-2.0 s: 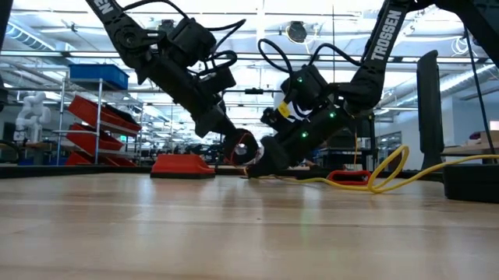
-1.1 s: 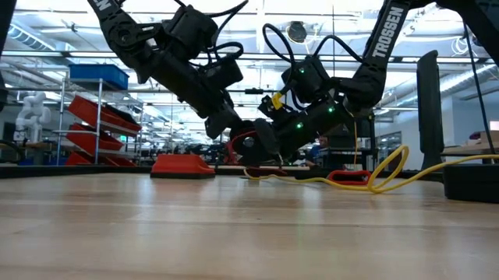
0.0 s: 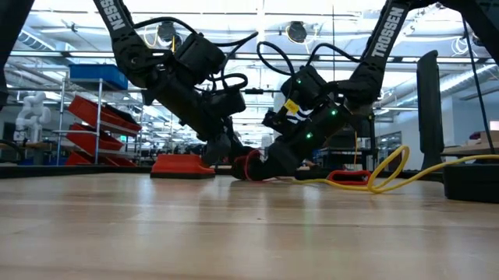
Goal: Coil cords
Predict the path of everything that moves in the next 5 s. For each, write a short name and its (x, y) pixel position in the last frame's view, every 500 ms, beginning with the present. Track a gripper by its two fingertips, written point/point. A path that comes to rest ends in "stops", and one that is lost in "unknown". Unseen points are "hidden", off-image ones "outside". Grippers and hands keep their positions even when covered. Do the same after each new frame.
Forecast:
spool of red wire: (248, 165) (248, 167) (245, 171) (240, 173) stops
robot's left gripper: (244, 157)/(244, 158) (245, 159)/(245, 159) (245, 164)/(243, 170) (240, 143)/(237, 158) (226, 99)/(226, 110) (198, 78)/(202, 83) (185, 79)/(189, 81) (175, 93)/(178, 92) (159, 112)/(163, 111) (142, 115)/(146, 113) (138, 115)/(142, 112)
robot's right gripper: (254, 179)/(256, 178) (288, 167)/(289, 166) (270, 147)/(272, 147) (264, 143)/(265, 142) (264, 119)/(265, 119) (292, 76)/(291, 77) (338, 63)/(336, 65) (368, 59)/(365, 61) (377, 82)/(376, 85) (387, 77)/(387, 79) (387, 88)/(387, 91)

